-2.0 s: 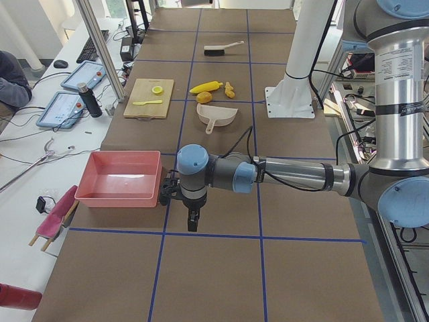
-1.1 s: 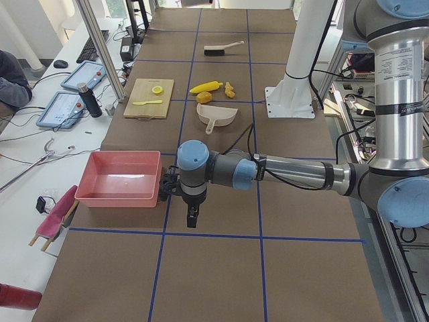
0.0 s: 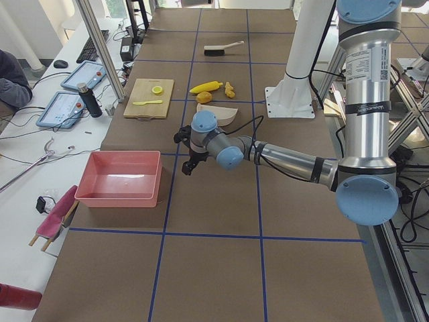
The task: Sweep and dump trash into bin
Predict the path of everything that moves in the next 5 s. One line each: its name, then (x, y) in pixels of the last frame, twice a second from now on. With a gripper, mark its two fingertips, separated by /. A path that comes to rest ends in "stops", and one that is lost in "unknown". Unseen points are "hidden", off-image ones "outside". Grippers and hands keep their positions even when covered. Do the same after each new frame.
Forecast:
beige hand brush with black bristles: (220, 49) (220, 49) (220, 49) (220, 49) (220, 49) (220, 49) (220, 48) (219, 46) (213, 47) (207, 52) (203, 66)
robot's left gripper: (188, 177)/(202, 163) (203, 143)/(219, 135) (215, 128)/(233, 128) (216, 123)/(233, 128) (209, 126)/(225, 130) (203, 124)/(220, 128) (204, 126)/(221, 130) stops
robot's right gripper: (212, 5)/outside (217, 12)/(220, 7) (227, 32)/(228, 25) (234, 42)/(234, 35) (237, 49)/(236, 42) (237, 51)/(236, 44) (236, 50)/(235, 46) (236, 47)/(236, 45) (231, 45)/(231, 43) (225, 51)/(224, 49) (220, 65)/(220, 62)

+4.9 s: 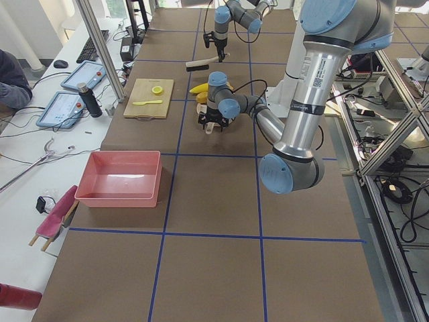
beige hand brush with black bristles: (202, 64) (207, 73) (211, 82) (214, 90) (216, 94) (213, 80) (217, 73) (226, 75) (235, 76) (232, 83) (226, 90)
yellow corn cob: (206, 87) (207, 92) (208, 97) (209, 101) (210, 104) (214, 94) (217, 89) (217, 89) (218, 89) (216, 91) (213, 95)
orange-brown toy potato: (204, 97) (204, 101) (204, 104) (204, 107) stops
robot's right gripper: (222, 62)/(221, 59) (223, 76)/(222, 73) (232, 84)/(231, 81) (237, 90)/(235, 87) (238, 95)/(237, 92) (235, 82)/(234, 80) (234, 66)/(233, 63) (239, 61)/(238, 58) (249, 77)/(249, 74) (250, 86)/(250, 83) (241, 95)/(241, 92)

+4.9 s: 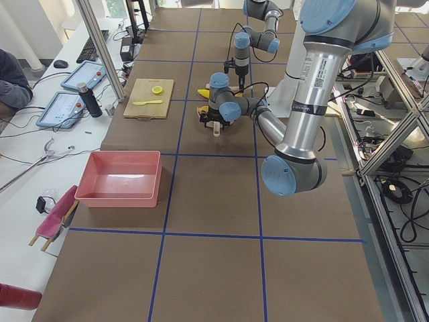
beige hand brush with black bristles: (228, 89) (220, 93) (217, 96) (219, 99) (220, 102) (223, 101) (226, 99) (229, 94) (232, 89) (230, 87) (224, 88)
yellow corn cob: (214, 93) (209, 100) (208, 104) (208, 107) (208, 110) (210, 109) (211, 108) stops
robot's right gripper: (242, 93)/(242, 91) (237, 98)/(237, 96) (235, 105)/(236, 103) (238, 109)/(238, 108) (239, 111)/(240, 110) (240, 109)/(241, 108) (243, 102)/(244, 101) (244, 100)/(246, 99) (247, 90)/(248, 89) (246, 87)/(246, 84) (242, 90)/(242, 87)

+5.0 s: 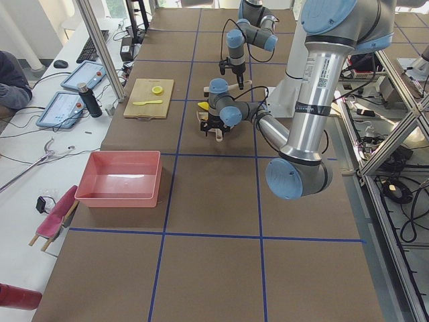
beige hand brush with black bristles: (223, 89) (224, 94) (225, 99) (225, 104) (226, 101) (227, 97) (219, 76) (209, 51) (205, 40) (208, 36) (212, 34)
beige dustpan: (218, 123) (217, 123) (217, 123) (217, 123) (215, 123) (214, 123) (213, 122) (212, 121) (210, 117) (197, 118) (182, 120)
yellow corn cob: (213, 107) (212, 109) (212, 111) (211, 113) (210, 114) (208, 114) (207, 114) (207, 113) (204, 109) (191, 109) (176, 110)
orange-brown toy potato: (206, 116) (206, 117) (206, 118) (206, 119) (206, 119) (205, 119) (204, 119) (203, 118) (202, 114) (190, 115) (176, 116)
robot's left gripper: (207, 135)/(222, 136) (209, 136)/(220, 136) (212, 136)/(218, 136) (214, 135)/(217, 135) (215, 135)/(217, 135) (216, 134)/(217, 133) (216, 133)/(216, 133) (215, 131)/(215, 131) (215, 126)/(215, 126) (209, 120)/(210, 120) (195, 119)/(196, 119)
robot's right gripper: (242, 90)/(242, 87) (241, 92)/(241, 89) (242, 102)/(241, 99) (246, 110)/(245, 107) (249, 112)/(249, 109) (249, 99)/(249, 97) (244, 74)/(244, 71) (230, 53)/(230, 51) (225, 43)/(225, 40) (226, 36)/(226, 34) (231, 32)/(231, 30)

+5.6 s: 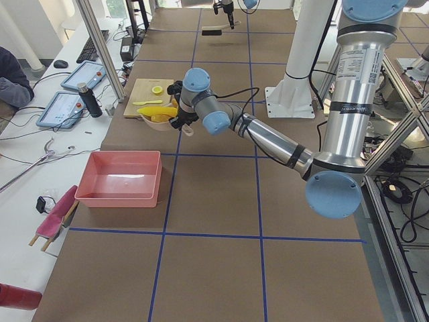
beige dustpan: (164, 122) (145, 143) (126, 165) (117, 174) (117, 170) (122, 165) (165, 134) (201, 110) (205, 112) (209, 114) (210, 115)
yellow corn cob: (158, 111) (138, 133) (119, 155) (112, 165) (120, 169) (127, 172) stops
orange-brown toy potato: (160, 118) (141, 139) (122, 161) (110, 173) (103, 182) (96, 191) stops
toy ginger root: (176, 105) (158, 126) (140, 146) (133, 158) (141, 168) (147, 177) stops
robot's left gripper: (183, 127)/(184, 126) (167, 149)/(167, 149) (151, 170)/(152, 170) (137, 172)/(137, 171) (128, 171)/(128, 171) (129, 162)/(130, 162) (158, 124)/(159, 124) (202, 112)/(202, 112) (209, 113)/(209, 113) (204, 114)/(204, 114) (199, 114)/(210, 116)
robot's right gripper: (234, 30)/(234, 28) (234, 31)/(234, 29) (234, 32)/(234, 30) (233, 34)/(232, 32) (232, 34)/(232, 32) (232, 35)/(231, 29) (227, 32)/(226, 26) (217, 21)/(217, 15) (209, 11)/(211, 6) (209, 8)/(212, 3) (205, 7)/(209, 1)

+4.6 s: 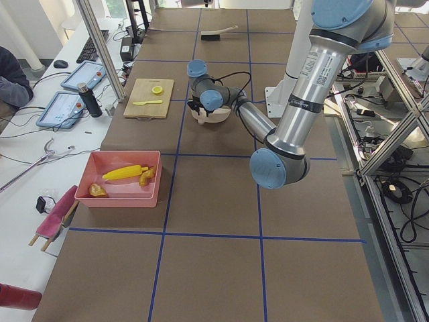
robot's left gripper: (203, 115)/(204, 115) (197, 112)/(212, 115) (176, 124)/(195, 125) (150, 168)/(170, 160) (162, 188)/(173, 169) (176, 213)/(181, 191) (176, 214)/(180, 191) (175, 216)/(179, 192) (176, 216)/(181, 192) (181, 220)/(185, 196) (184, 220)/(187, 196)

